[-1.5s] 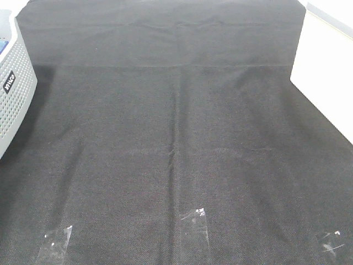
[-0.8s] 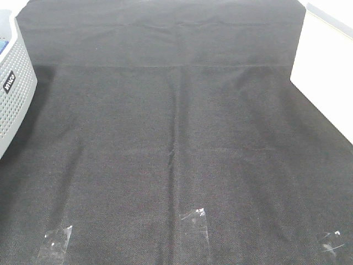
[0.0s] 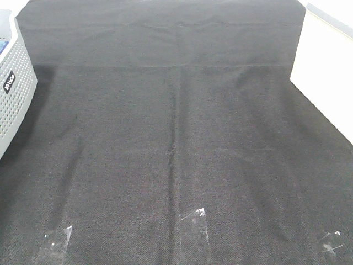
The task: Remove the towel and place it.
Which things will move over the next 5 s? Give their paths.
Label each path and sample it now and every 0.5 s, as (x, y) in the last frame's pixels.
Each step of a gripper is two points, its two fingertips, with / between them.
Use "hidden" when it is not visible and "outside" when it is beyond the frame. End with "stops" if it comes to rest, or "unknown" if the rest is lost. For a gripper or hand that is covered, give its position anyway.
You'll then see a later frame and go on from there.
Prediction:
blue towel: (3, 46) (3, 46) (3, 46) (4, 49) (6, 52) (38, 50) (46, 57) (57, 57) (78, 56) (77, 60) (76, 61)
right gripper: outside outside outside outside outside (315, 166)/(328, 145) (249, 103)/(265, 79) (208, 93)/(216, 70) (155, 80)/(161, 57) (140, 82)/(147, 54) (131, 108)/(139, 77)

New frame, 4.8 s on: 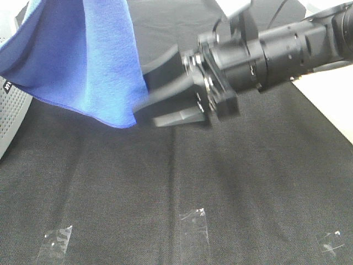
blue towel: (76, 61) (75, 61) (74, 61) (75, 60) (83, 47) (83, 28) (122, 47) (159, 60) (157, 54) (166, 42) (171, 36)
right gripper: (135, 114)/(142, 76) (126, 98)/(135, 78) (121, 88)/(127, 81) (122, 77)/(125, 74) outside outside outside outside outside outside outside

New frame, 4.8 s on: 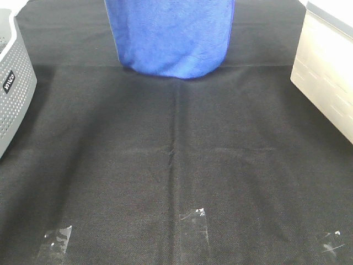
blue towel: (172, 35) (169, 37) (167, 39) (167, 44) (166, 48) (162, 50) (157, 51) (161, 63) (173, 97) (175, 141) (170, 171)
left gripper: outside outside outside outside outside outside outside (35, 35)/(39, 31) (27, 105)/(31, 100) (19, 189)/(24, 184) (19, 244)/(24, 238)
right gripper: outside outside outside outside outside outside outside (292, 58)/(288, 53) (303, 87)/(299, 82) (316, 153)/(311, 147) (310, 217)/(304, 210)

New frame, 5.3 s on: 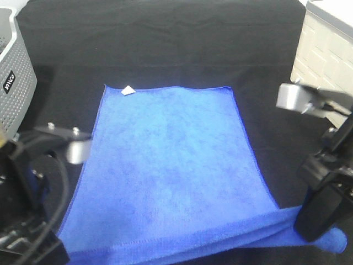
right gripper: (303, 235)/(298, 230) (310, 264)/(304, 264) outside outside outside outside outside outside outside outside (279, 264)/(254, 264)

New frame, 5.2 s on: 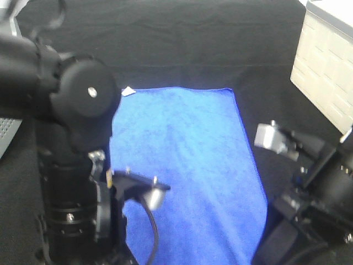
left gripper: outside outside (58, 130)/(97, 143) (57, 88)/(93, 90) (71, 84)/(107, 83) (75, 90)/(109, 87) (82, 94)/(113, 93) (87, 97)/(116, 97) (94, 98)/(124, 98) (108, 99)/(138, 101) (117, 100)/(145, 103)
right gripper: (279, 264)/(254, 264) (298, 165)/(263, 164) (305, 90)/(272, 83) (284, 65)/(255, 59) (260, 63)/(234, 60) (259, 83)/(234, 77) (256, 94)/(232, 87) (254, 102)/(230, 94) (247, 102)/(224, 94) (233, 101)/(208, 95) (225, 100)/(200, 97)

